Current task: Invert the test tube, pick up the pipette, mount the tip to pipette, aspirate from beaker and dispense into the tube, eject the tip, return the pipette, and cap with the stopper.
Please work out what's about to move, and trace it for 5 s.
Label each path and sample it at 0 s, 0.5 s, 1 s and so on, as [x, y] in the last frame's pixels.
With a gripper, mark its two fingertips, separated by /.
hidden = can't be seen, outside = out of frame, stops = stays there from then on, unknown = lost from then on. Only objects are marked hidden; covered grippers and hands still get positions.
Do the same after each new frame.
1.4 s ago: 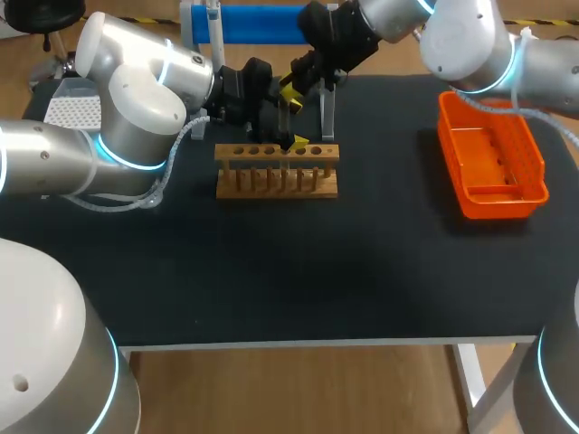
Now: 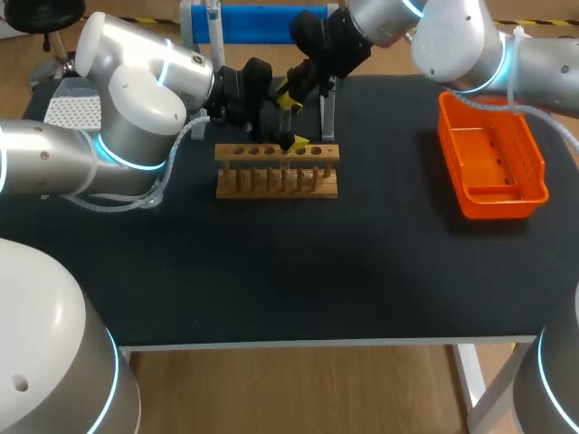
robot's right gripper: [278, 105]/[277, 98] [284, 109]/[283, 86] [297, 107]/[297, 79] [299, 90]/[299, 87] [282, 89]/[282, 89] [280, 88]/[280, 88] [280, 94]/[280, 94] [278, 97]/[278, 97] [286, 82]/[286, 82] [317, 96]/[317, 82] [344, 135]/[349, 105]

